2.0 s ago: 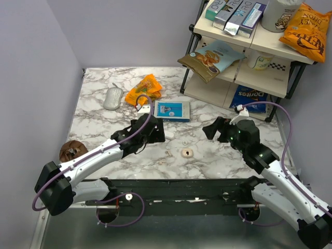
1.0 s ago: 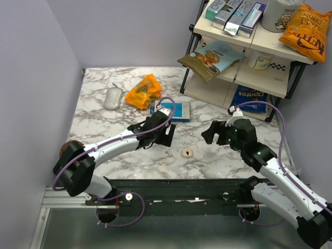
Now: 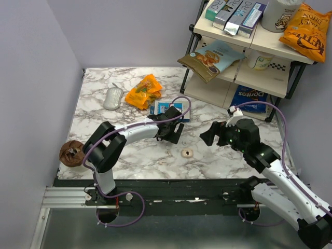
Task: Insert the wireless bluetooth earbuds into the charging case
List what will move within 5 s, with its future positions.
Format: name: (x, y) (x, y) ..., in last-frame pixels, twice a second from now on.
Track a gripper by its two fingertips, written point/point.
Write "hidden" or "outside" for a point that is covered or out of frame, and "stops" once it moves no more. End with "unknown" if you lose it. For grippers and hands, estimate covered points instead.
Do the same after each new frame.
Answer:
robot's left gripper: (160, 135)/(175, 140) (160, 134)/(175, 139) (162, 134)/(175, 138) (162, 134)/(174, 138) (167, 132)/(177, 138) (171, 135)/(179, 147) stops
robot's right gripper: (201, 135)/(214, 132) (200, 136)/(214, 134) (200, 136)/(214, 134) (201, 135)/(215, 133) (198, 131)/(211, 129) (185, 139)/(198, 132) (175, 145)/(187, 136) (173, 143)/(186, 136) (175, 140)/(188, 133) (179, 137)/(193, 130) (174, 143)/(185, 135)

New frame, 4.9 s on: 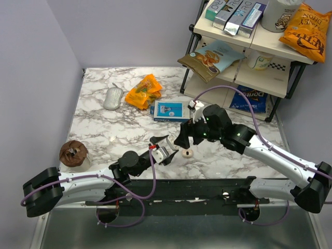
white charging case: (173, 142) (173, 142) (173, 141) (176, 140) (179, 138) (182, 137) (183, 137) (182, 138) (182, 139) (181, 139) (169, 142)
robot's left gripper: (171, 137)/(179, 149) (171, 136)/(179, 149) (170, 135)/(179, 148) (171, 132)/(183, 147) (169, 128)/(181, 142) (184, 137)/(186, 152) (187, 139)/(187, 152) (187, 139)/(187, 148) (186, 142)/(187, 146) (185, 141)/(186, 145) (173, 143)/(175, 147)
robot's right gripper: (175, 142)/(185, 135) (176, 141)/(182, 136) (177, 138)/(178, 138) (180, 137)/(181, 136) (189, 131)/(190, 130) (192, 128)/(192, 127) (187, 134)/(187, 133) (186, 134)/(186, 134) (185, 135)/(186, 134) (186, 136)/(193, 126) (197, 134)/(204, 132)

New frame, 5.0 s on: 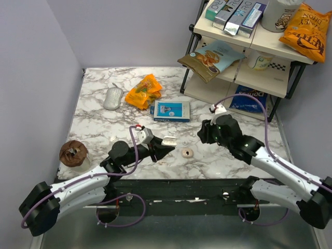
white charging case: (169, 142) (167, 142) (167, 143) (167, 143) (167, 143) (167, 143) (168, 144) (168, 144) (176, 135) (183, 131) (188, 128)
white earbud: (191, 135) (191, 135) (191, 135) (191, 135) (191, 135) (191, 135) (191, 135) (195, 130) (201, 120) (198, 121) (195, 122)
robot's left gripper: (173, 143)/(175, 146) (171, 143)/(173, 147) (170, 143)/(173, 147) (170, 143)/(172, 147) (170, 144)/(173, 147) (171, 145)/(173, 148) (171, 145)/(174, 149) (171, 145)/(173, 148) (180, 135)/(183, 139) (189, 126)/(192, 130) (192, 129)/(194, 133)
robot's right gripper: (198, 133)/(205, 131) (197, 132)/(201, 132) (192, 130)/(198, 130) (193, 132)/(198, 132) (193, 133)/(198, 133) (193, 134)/(197, 134) (194, 135)/(194, 135) (197, 130)/(198, 130) (204, 119)/(205, 119) (200, 122)/(200, 121) (198, 121)/(198, 120)

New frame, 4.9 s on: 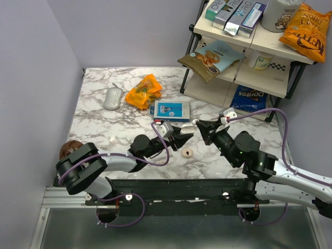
robot's right gripper: (197, 121)/(198, 120) (198, 122)/(199, 121) (195, 124)/(195, 124) (197, 124)/(198, 123) (196, 124)/(197, 124) (196, 125)/(198, 125) (196, 127)/(202, 124) (196, 127)/(203, 124) (195, 126)/(201, 123) (197, 125)/(206, 122) (202, 123)/(207, 121)

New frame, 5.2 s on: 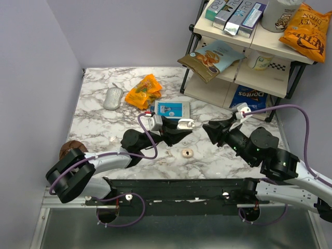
white charging case: (186, 124) (187, 133) (187, 134) (187, 134) (187, 134) (179, 134) (164, 133) (160, 133) (163, 135) stops
white earbud: (191, 124) (192, 134) (192, 135) (191, 135) (191, 136) (183, 136) (168, 135) (164, 134) (167, 136) stops
robot's left gripper: (191, 126)/(192, 130) (192, 134)/(192, 139) (192, 136)/(192, 141) (193, 136)/(193, 141) (192, 136)/(192, 140) (190, 135)/(190, 139) (165, 132)/(167, 136) (165, 133)/(167, 137) (168, 135)/(170, 140) stops
robot's right gripper: (202, 125)/(207, 122) (197, 131)/(202, 127) (196, 133)/(199, 130) (192, 135)/(197, 131) (193, 135)/(199, 130) (205, 129)/(211, 124) (189, 143)/(193, 141) (183, 142)/(187, 140) (180, 144)/(185, 142) stops

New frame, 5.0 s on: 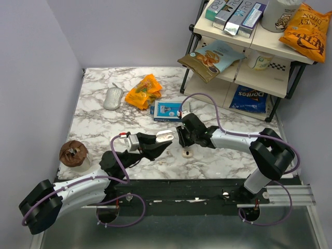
white charging case: (164, 136) (165, 136) (165, 136) (165, 136) (164, 135) (161, 132) (170, 133) (182, 140) (184, 146) stops
white earbud: (169, 137) (169, 137) (169, 137) (169, 137) (168, 136) (166, 133) (174, 135) (185, 143) (187, 150) stops
white earbud: hidden hidden (186, 142) (186, 142) (187, 137) (187, 128) (189, 137) (190, 147) (184, 146) stops
robot's left gripper: (170, 136)/(172, 140) (170, 136)/(172, 141) (170, 136)/(172, 141) (170, 136)/(172, 141) (170, 136)/(172, 141) (167, 132)/(170, 137) (177, 131)/(178, 136) (187, 141)/(186, 145) (190, 149)/(189, 154) (191, 151)/(190, 156) (191, 151)/(190, 156)
robot's right gripper: (180, 142)/(185, 140) (182, 140)/(185, 138) (184, 138)/(187, 137) (186, 137)/(186, 137) (188, 135)/(188, 135) (190, 122)/(190, 122) (196, 141)/(196, 141) (193, 146)/(193, 146) (185, 145)/(185, 145) stops

